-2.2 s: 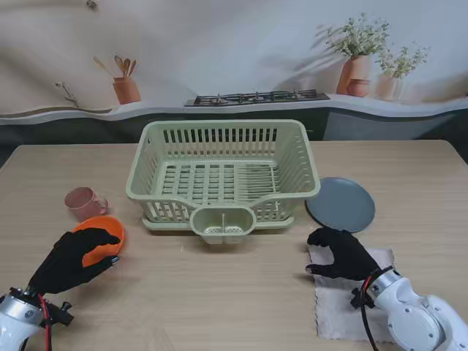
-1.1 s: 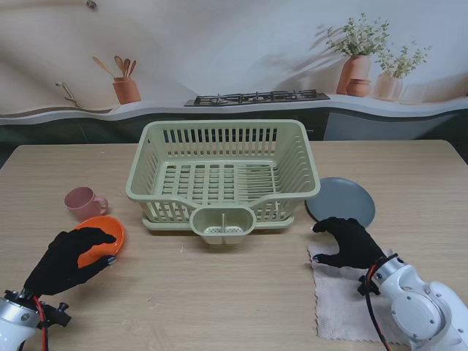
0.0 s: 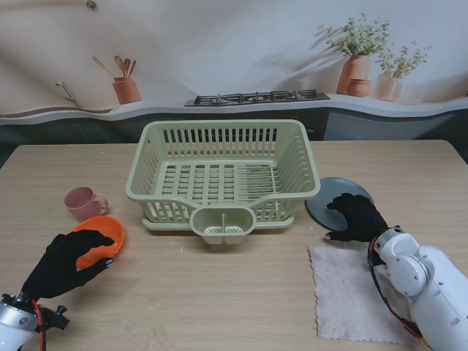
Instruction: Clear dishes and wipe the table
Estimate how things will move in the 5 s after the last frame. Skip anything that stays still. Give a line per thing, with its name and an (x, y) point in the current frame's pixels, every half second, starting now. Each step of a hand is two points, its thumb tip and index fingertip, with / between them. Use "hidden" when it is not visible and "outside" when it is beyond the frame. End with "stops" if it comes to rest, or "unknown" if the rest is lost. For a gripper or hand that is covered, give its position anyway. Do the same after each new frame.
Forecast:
blue-gray plate: (340, 205) (340, 205) (340, 205) (341, 203) (343, 200) (348, 191) (356, 187) (360, 177) (355, 156) (328, 140) (288, 140)
right black-gloved robot hand: (326, 236)/(328, 206) (323, 230)/(326, 203) (328, 234)/(327, 205) (333, 231)/(328, 206) (338, 224)/(330, 205) (345, 206)/(336, 192) (351, 194)/(347, 180) (358, 180)/(355, 168) (359, 159)/(355, 148) (335, 141)/(333, 128) (297, 138)/(294, 123)

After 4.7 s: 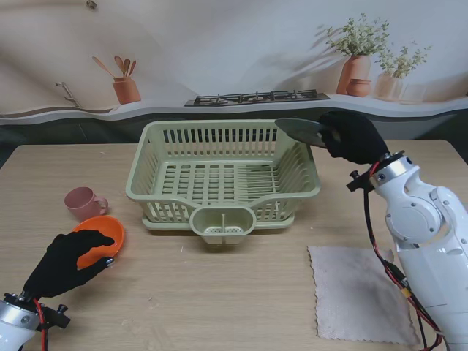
blue-gray plate: (313, 135) (268, 144) (245, 167) (250, 177) (253, 184) (254, 190) (259, 194) stops
right black-gloved robot hand: (320, 134)/(320, 119) (279, 142)/(274, 127) (254, 164)/(249, 148) (254, 170)/(250, 154) (252, 175)/(249, 159) (252, 180)/(247, 165) (252, 184)/(247, 174) (258, 179)/(251, 170) (281, 174)/(275, 163) (308, 170)/(303, 156) (331, 170)/(327, 154)

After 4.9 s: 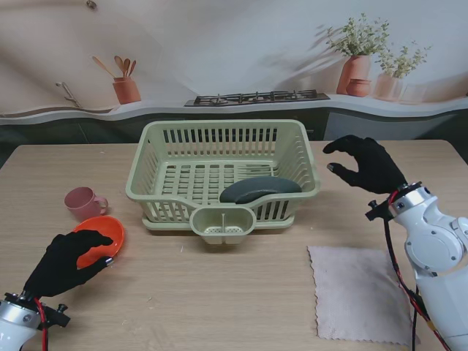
orange bowl: (95, 241) (95, 241) (95, 241) (95, 241) (95, 241) (95, 241) (95, 241) (95, 241) (95, 241) (91, 240) (84, 238)
left black-gloved robot hand: (110, 261)/(112, 242) (110, 261)/(112, 242) (110, 261)/(111, 242) (110, 261)/(111, 242) (106, 260)/(106, 239) (100, 262)/(97, 237) (103, 261)/(98, 235) (110, 261)/(103, 237) (116, 264)/(106, 242) (112, 262)/(105, 244) (103, 258)/(101, 244)
right black-gloved robot hand: (329, 167)/(325, 151) (336, 184)/(335, 169) (335, 200)/(335, 187) (331, 208)/(332, 197) (331, 211)/(331, 198) (332, 210)/(332, 198) stops

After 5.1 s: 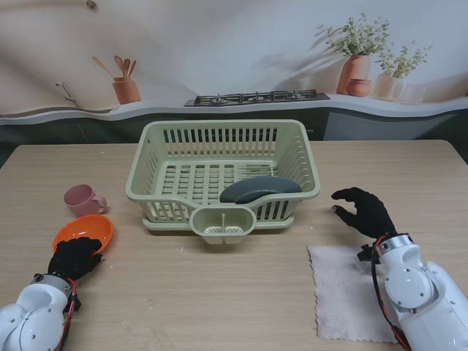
orange bowl: (83, 238) (74, 238) (71, 224) (76, 197) (91, 170) (123, 153) (162, 145) (186, 142) (195, 146) (201, 151) (207, 154)
left black-gloved robot hand: (102, 257)/(100, 243) (94, 252)/(93, 239) (91, 240)/(89, 227) (93, 214)/(91, 199) (103, 187)/(101, 170) (130, 167)/(129, 149) (170, 154)/(171, 136) (196, 150)/(196, 131) (208, 151)/(207, 133) (216, 154)/(215, 138) (223, 156)/(221, 140)

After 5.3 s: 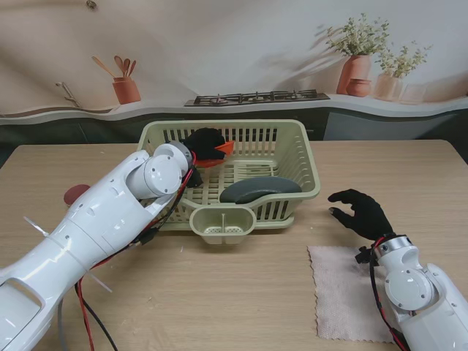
orange bowl: (210, 154) (214, 160) (217, 164) (221, 168) (226, 171) stops
left black-gloved robot hand: (226, 156)/(224, 140) (230, 162)/(227, 146) (234, 166)/(231, 151) (237, 171)/(234, 157) (242, 173)/(237, 161) (243, 169)/(238, 159) (236, 161)/(234, 154) (215, 158)/(217, 152) (188, 157)/(191, 150) (156, 159)/(160, 149) (124, 168)/(129, 155)
right black-gloved robot hand: (330, 210)/(329, 199) (329, 211)/(328, 200) (329, 211)/(328, 200) (328, 211)/(327, 200) (328, 211)/(326, 200) (327, 212)/(326, 201) (326, 212)/(325, 201) (325, 214)/(324, 203) (323, 215)/(321, 204) (321, 216)/(320, 205) (320, 217)/(319, 207)

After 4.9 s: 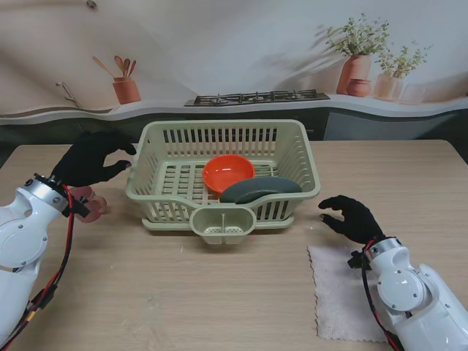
left black-gloved robot hand: (129, 165)/(135, 152) (102, 180)/(108, 165) (93, 197)/(98, 180) (87, 211)/(88, 191) (88, 219)/(89, 198) (89, 221)/(90, 200) (89, 219)/(88, 198) (88, 219)/(87, 199) (88, 219)/(86, 200) (86, 216)/(87, 201) (84, 213)/(86, 201)

